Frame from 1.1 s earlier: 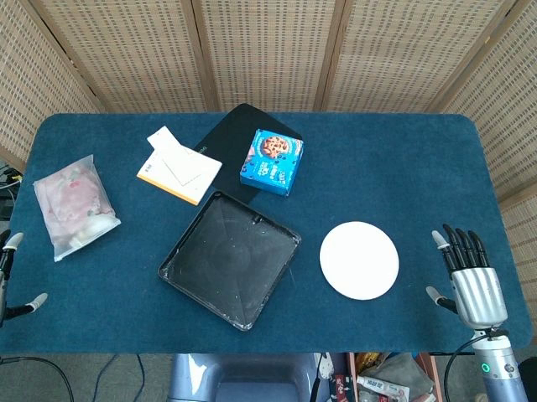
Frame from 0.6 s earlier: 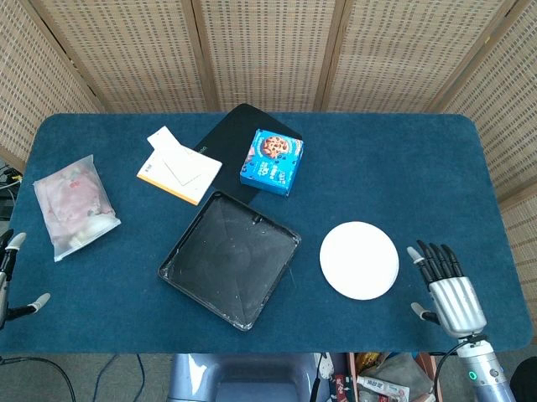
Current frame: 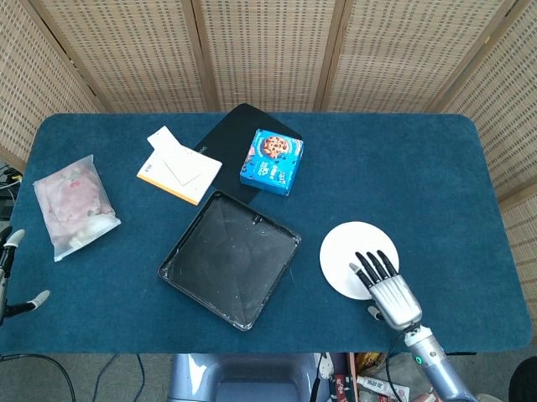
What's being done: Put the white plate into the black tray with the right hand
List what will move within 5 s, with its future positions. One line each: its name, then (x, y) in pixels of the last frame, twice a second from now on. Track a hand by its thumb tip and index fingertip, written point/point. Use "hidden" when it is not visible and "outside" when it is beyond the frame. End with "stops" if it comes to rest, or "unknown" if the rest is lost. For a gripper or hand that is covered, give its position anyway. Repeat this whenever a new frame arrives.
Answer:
white round plate: (359, 260) (359, 260) (358, 255) (359, 247) (354, 229) (295, 219) (230, 234) (210, 245) (213, 250) (221, 253) (223, 254)
left robot hand: (48, 292)/(23, 231) (49, 292)/(26, 231) (51, 292)/(28, 231) (52, 292)/(29, 231) (51, 290)/(28, 230) (52, 287)/(29, 228) (52, 284)/(30, 225) (51, 282)/(30, 224) (54, 283)/(33, 225) (56, 284)/(37, 226) (59, 284)/(39, 225)
right robot hand: (369, 308)/(351, 265) (362, 302)/(348, 269) (357, 291)/(347, 266) (357, 276)/(351, 260) (359, 246)/(357, 233) (306, 237)/(297, 224) (240, 244)/(226, 235) (219, 251)/(201, 240) (234, 248)/(215, 229) (273, 237)/(261, 216) (363, 248)/(346, 205)

